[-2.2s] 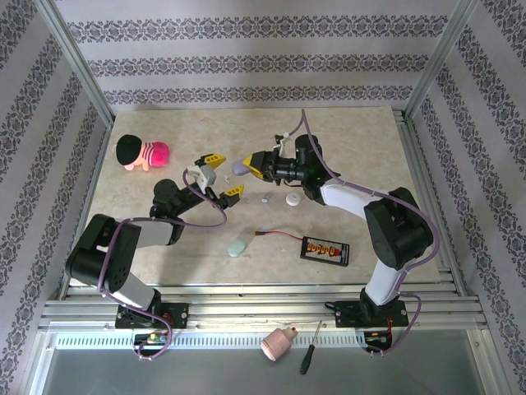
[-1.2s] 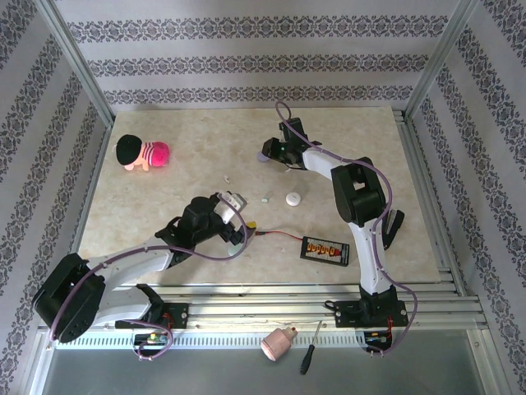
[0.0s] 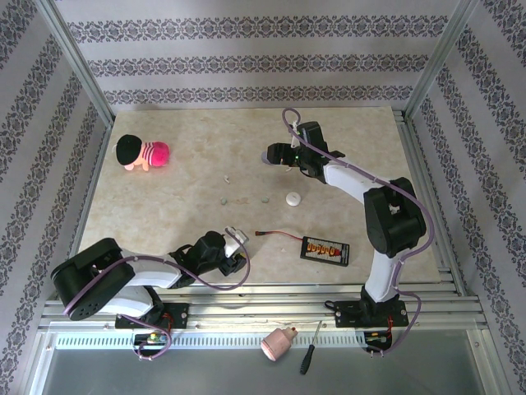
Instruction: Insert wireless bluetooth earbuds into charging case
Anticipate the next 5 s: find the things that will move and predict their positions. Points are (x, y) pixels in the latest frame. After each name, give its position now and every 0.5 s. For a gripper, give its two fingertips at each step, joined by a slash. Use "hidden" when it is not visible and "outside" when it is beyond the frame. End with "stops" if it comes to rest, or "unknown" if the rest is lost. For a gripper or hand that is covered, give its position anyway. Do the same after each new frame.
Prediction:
mint green earbud charging case: hidden (244, 242) (254, 216) (262, 209) (264, 205) (268, 189) (272, 174) (273, 171) (273, 171) (269, 174) (262, 187)
robot's left gripper: (238, 244)/(248, 256) (245, 239)/(251, 247) (255, 211)/(260, 221) (264, 206)/(269, 217) (266, 202)/(270, 213) (258, 181)/(270, 203) (267, 167)/(276, 186) (273, 167)/(279, 182) (275, 170)/(278, 180) (268, 173)/(271, 182) (263, 187)/(264, 197)
robot's right gripper: (269, 149)/(287, 150) (270, 155)/(285, 157) (267, 189)/(276, 196) (261, 199)/(265, 204) (263, 200)/(265, 202) (275, 178)/(276, 181) (277, 167)/(277, 170) (278, 165)/(277, 168) (278, 165)/(278, 169) (282, 163)/(284, 170) (266, 198)/(275, 182)

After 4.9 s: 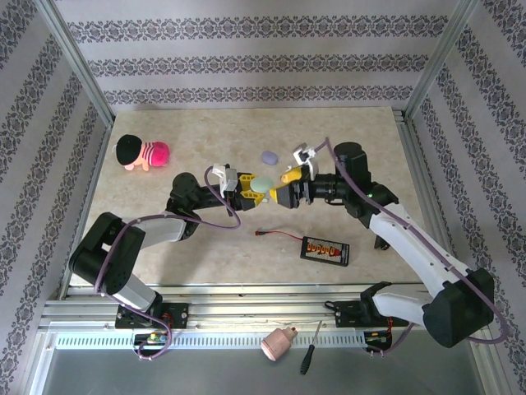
mint green earbud charging case: (261, 184) (262, 190) (260, 189) (256, 188) (248, 186) (229, 180) (211, 176) (199, 173) (193, 171) stops
robot's left gripper: (263, 185)/(264, 195) (263, 191)/(263, 201) (262, 191)/(263, 201) (263, 194)/(263, 203) (253, 191)/(254, 201) (231, 186)/(234, 194) (206, 177)/(212, 184) (196, 175)/(202, 182) stops
robot's right gripper: (270, 191)/(279, 177) (262, 198)/(273, 181) (264, 190)/(275, 175) (265, 181)/(277, 168) (268, 183)/(279, 167) (271, 178)/(285, 172) (260, 188)/(267, 178) (257, 201)/(261, 194) (260, 202)/(263, 195) (260, 199)/(262, 195) (261, 197)/(263, 195)

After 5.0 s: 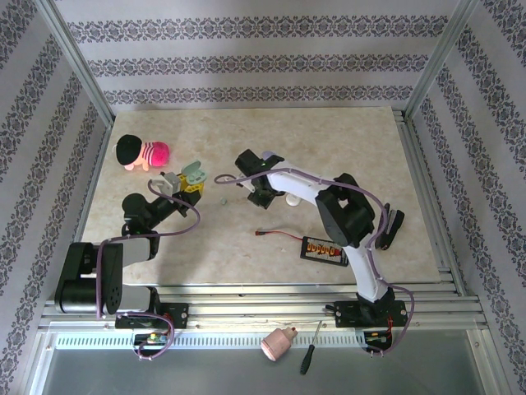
mint green earbud charging case: (194, 173) (202, 177) (219, 183) (228, 185) (230, 188) (230, 187) (218, 180) (205, 173) (192, 167) (182, 164) (179, 164)
mint green earbud: hidden (279, 194) (275, 192) (257, 190) (239, 186) (235, 190) (223, 184) (211, 177) (198, 171) (189, 169) (186, 167)
robot's left gripper: (196, 176)/(202, 183) (205, 180)/(210, 187) (222, 186)/(226, 194) (230, 189)/(234, 197) (231, 191)/(234, 200) (232, 190)/(235, 199) (232, 190)/(235, 199) (214, 178)/(218, 186) (195, 171)/(201, 177) (183, 166)/(190, 172) (181, 167)/(189, 172)
robot's right gripper: (261, 197)/(263, 195) (274, 188)/(276, 188) (274, 185)/(275, 186) (256, 185)/(257, 185) (239, 182)/(240, 181) (236, 186)/(237, 185) (235, 187)/(239, 184) (247, 173)/(256, 168) (228, 185)/(238, 185) (217, 195)/(227, 191) (218, 200)/(226, 195)

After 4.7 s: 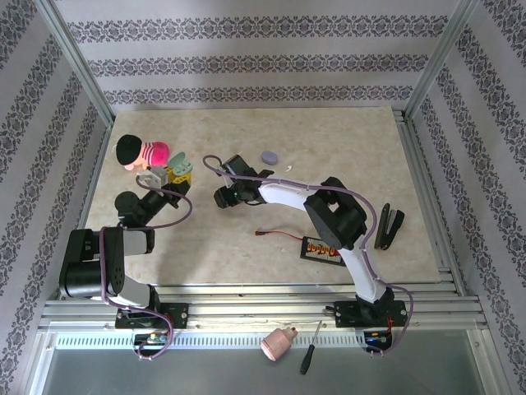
robot's right gripper: (216, 197)/(226, 193) (221, 200)/(226, 197) (235, 200)/(238, 199) (264, 214)/(267, 212) (270, 211)/(278, 207) (273, 201)/(282, 197) (270, 194)/(280, 190) (262, 199)/(275, 195) (265, 200)/(271, 198) (260, 204)/(264, 201) (261, 208)/(270, 201)

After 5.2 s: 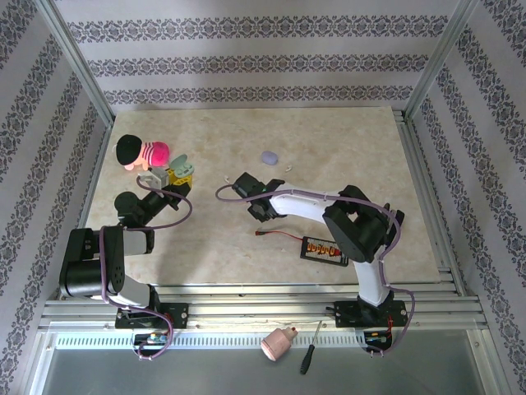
mint green earbud charging case: (182, 166) (182, 166) (183, 167) (189, 168) (207, 170) (225, 173) (226, 173) (227, 173) (227, 173) stops
mint green earbud: (189, 170) (189, 170) (191, 171) (192, 171) hidden hidden hidden hidden hidden (237, 179) hidden
robot's left gripper: (184, 170)/(191, 175) (184, 170)/(191, 175) (184, 170)/(191, 175) (194, 172)/(200, 178) (221, 175)/(226, 183) (227, 176)/(232, 184) stops
robot's right gripper: (261, 209)/(268, 202) (261, 209)/(267, 203) (264, 208)/(266, 206) (264, 199)/(266, 197) (241, 173)/(244, 173) (223, 173)/(225, 172) (219, 175)/(221, 174) (218, 176)/(222, 175) (223, 176)/(232, 172) (227, 156)/(243, 152) (228, 165)/(244, 161)

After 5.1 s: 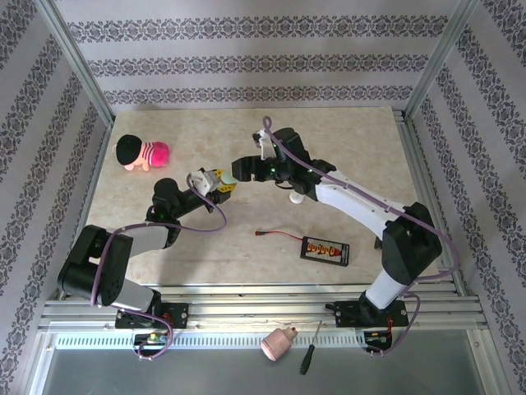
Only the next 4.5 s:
mint green earbud charging case: (229, 176) (229, 170) (235, 168) (255, 166) (299, 162) (315, 163) (317, 164) hidden hidden hidden
robot's left gripper: (230, 175)/(235, 183) (231, 167)/(236, 175) (235, 167)/(240, 175) (229, 162)/(245, 185) (232, 173)/(247, 198) (232, 175)/(247, 201) (225, 176)/(243, 200) (225, 180)/(242, 203) (225, 181)/(243, 204) (227, 183)/(244, 206)
robot's right gripper: (231, 166)/(246, 163) (231, 164)/(238, 169) (234, 164)/(236, 167) (254, 160)/(257, 162) (307, 154)/(311, 157) (312, 155)/(322, 160) (305, 162)/(325, 161) (285, 202)/(301, 184) (288, 199)/(299, 186) (291, 198)/(299, 191)

